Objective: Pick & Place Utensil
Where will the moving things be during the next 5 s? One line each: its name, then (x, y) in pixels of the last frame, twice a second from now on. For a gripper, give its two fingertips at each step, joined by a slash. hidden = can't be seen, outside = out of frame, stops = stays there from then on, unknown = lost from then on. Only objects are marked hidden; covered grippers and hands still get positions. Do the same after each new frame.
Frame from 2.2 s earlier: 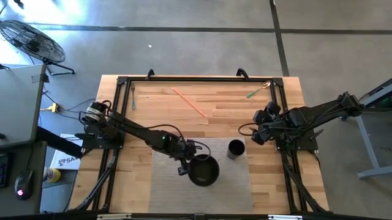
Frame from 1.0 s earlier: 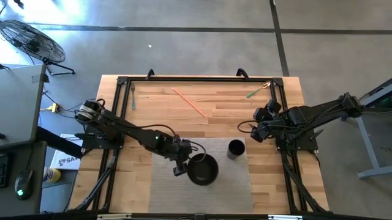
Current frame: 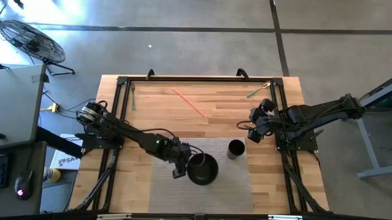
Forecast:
gold spoon with green handle: (258, 90) (258, 90) (258, 90) hidden hidden hidden hidden (257, 105) stops
robot's left gripper: (184, 152)/(187, 167) (181, 138)/(186, 153) (179, 131)/(185, 146) (179, 132)/(185, 147) (179, 132)/(185, 147) (179, 133)/(184, 148) (178, 134)/(184, 149) stops
robot's right gripper: (244, 125)/(250, 111) (244, 107)/(257, 103) (247, 91)/(260, 94) (251, 87)/(262, 92) (253, 88)/(260, 91) (252, 92)/(255, 94) (259, 99)/(259, 99) (258, 109)/(258, 109) (257, 106)/(259, 106) (259, 100)/(263, 101) (258, 104)/(261, 104)

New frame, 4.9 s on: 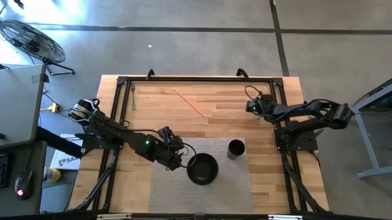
gold spoon with green handle: (259, 107) hidden hidden (254, 100) (225, 118) (209, 146) (209, 172) stops
robot's left gripper: (178, 136)/(183, 152) (173, 130)/(180, 145) (169, 130)/(175, 144) (166, 126)/(173, 140) (161, 120)/(169, 133) (162, 125)/(167, 139) (165, 126)/(170, 141) (170, 138)/(172, 156) (171, 141)/(172, 158) (168, 140)/(167, 157) (165, 139)/(163, 156)
robot's right gripper: (258, 103)/(262, 104) (258, 105)/(259, 105) (256, 104)/(256, 104) (250, 95)/(250, 95) (226, 102)/(226, 102) (203, 147)/(203, 147) (208, 174)/(209, 174) (208, 173)/(208, 173) (206, 175)/(207, 173) (197, 155)/(200, 148) (196, 118)/(203, 111)

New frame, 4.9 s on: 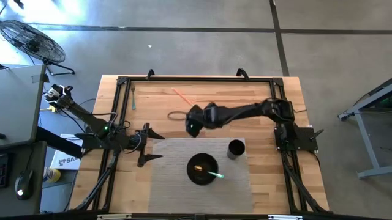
orange straw: (189, 103) (189, 103) (189, 103) (190, 104) (197, 111) (205, 117) (216, 122) (222, 133) (220, 141) stops
robot's left gripper: (165, 139)/(163, 156) (165, 137)/(164, 154) (165, 136)/(164, 153) (165, 137)/(164, 154) (165, 138)/(163, 155) (164, 137)/(163, 154) (163, 131)/(163, 147) (164, 130)/(166, 146) (172, 135)/(174, 152) (180, 138)/(183, 156) (204, 135)/(207, 152)
robot's right gripper: (195, 122)/(201, 115) (202, 117)/(208, 113) (202, 117)/(204, 115) (203, 117)/(203, 117) (207, 116)/(207, 115) (230, 113)/(230, 113) (247, 112)/(247, 112) (248, 129)/(248, 129) (240, 146)/(240, 146) stops

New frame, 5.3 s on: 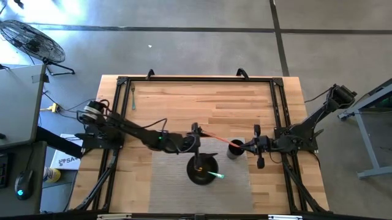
orange straw: (222, 139) (221, 138) (222, 138) (225, 142) (227, 145) stops
fork with blue handle: (133, 96) (133, 96) (133, 96) (133, 96) (133, 96) (133, 96) (133, 96) (133, 96) (133, 96) (137, 97) (156, 101)
robot's left gripper: (216, 135)/(218, 153) (221, 129)/(224, 147) (223, 131)/(225, 148) (224, 132)/(226, 149) (205, 121)/(208, 138) (159, 105)/(171, 115) (139, 102)/(154, 102) (137, 104)/(150, 101) (134, 104)/(146, 100) (135, 107)/(148, 103) (152, 111)/(165, 110)
robot's right gripper: (239, 148)/(239, 147) (237, 145)/(237, 145) (236, 145)/(236, 143) (236, 147)/(235, 142) (235, 144)/(235, 138) (235, 144)/(235, 137) (239, 147)/(239, 140) stops

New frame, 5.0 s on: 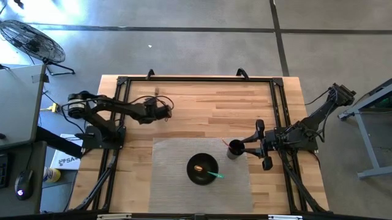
fork with blue handle: (156, 101) (155, 101) (155, 101) (155, 101) (155, 101) (161, 106) (173, 124) (183, 150) (190, 168) stops
robot's left gripper: (152, 111)/(165, 110) (152, 100)/(165, 101) (153, 98)/(162, 99) (154, 102)/(158, 102) (155, 103)/(158, 103) (162, 105)/(162, 105) (176, 121)/(176, 121) (186, 152)/(186, 152) (195, 169)/(195, 170) (198, 165)/(198, 166) (199, 167)/(199, 168)
robot's right gripper: (241, 150)/(240, 143) (241, 150)/(240, 143) (241, 150)/(240, 143) (242, 153)/(241, 146) (242, 152)/(241, 145) (242, 153)/(241, 146) (244, 148)/(243, 142) (248, 141)/(249, 135) stops

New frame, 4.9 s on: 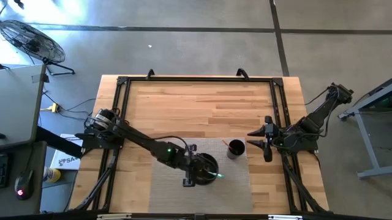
robot's left gripper: (200, 167)/(200, 168) (200, 169)/(200, 170) (199, 167)/(199, 168) (199, 166)/(199, 168) (202, 159)/(203, 165) (192, 141)/(193, 147) (189, 121)/(191, 126) (182, 117)/(182, 119) (169, 110)/(169, 110) (162, 113)/(163, 114) (154, 113)/(154, 114)
robot's right gripper: (247, 141)/(247, 135) (247, 142)/(247, 136) (247, 142)/(247, 136) (247, 142)/(247, 136) (247, 143)/(247, 137) (246, 139)/(247, 133) (244, 131)/(245, 128) (253, 132)/(253, 131) (253, 135)/(253, 135) (247, 138)/(247, 137) (246, 132)/(246, 132)

